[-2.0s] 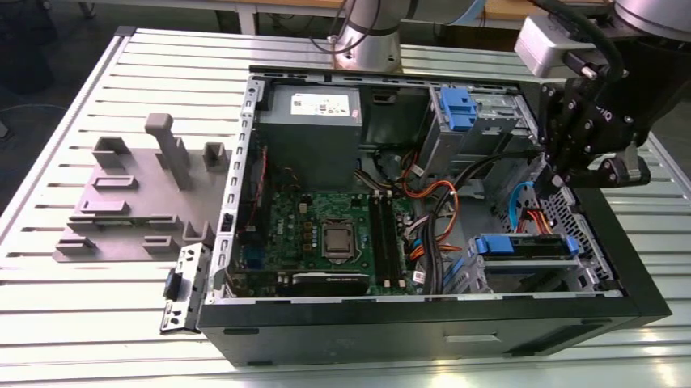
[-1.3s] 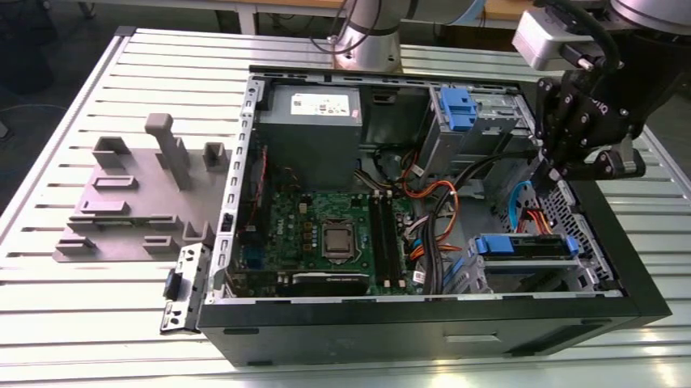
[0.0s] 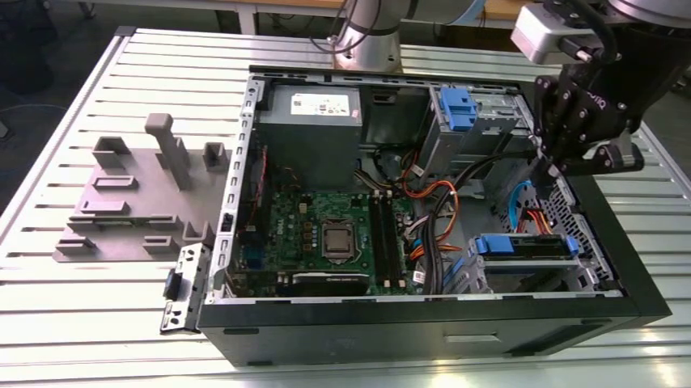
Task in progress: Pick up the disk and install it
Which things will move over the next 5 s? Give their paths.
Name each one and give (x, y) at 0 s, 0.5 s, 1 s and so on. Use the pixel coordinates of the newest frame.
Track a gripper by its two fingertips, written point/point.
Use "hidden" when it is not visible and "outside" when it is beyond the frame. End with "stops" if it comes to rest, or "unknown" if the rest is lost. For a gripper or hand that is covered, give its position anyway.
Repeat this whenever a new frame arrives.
gripper: (541, 181)/(541, 181) (542, 183)/(543, 184) (539, 177)/(547, 191) (537, 176)/(547, 190) (536, 177)/(545, 191) (535, 183)/(545, 196) (535, 187)/(545, 201) (539, 195)/(542, 199) stops

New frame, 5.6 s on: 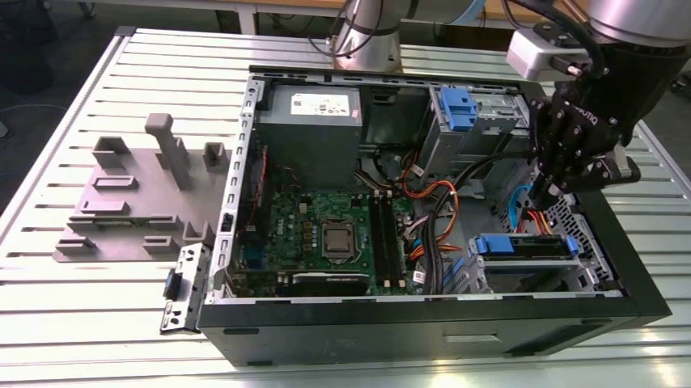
gripper: (540, 198)/(543, 202) (537, 199)/(540, 204) (531, 202)/(534, 206) (529, 203)/(532, 207) (527, 204)/(530, 209) (527, 208)/(530, 213) (527, 209)/(529, 213) (527, 212)/(530, 216) (529, 217)/(532, 221) stops

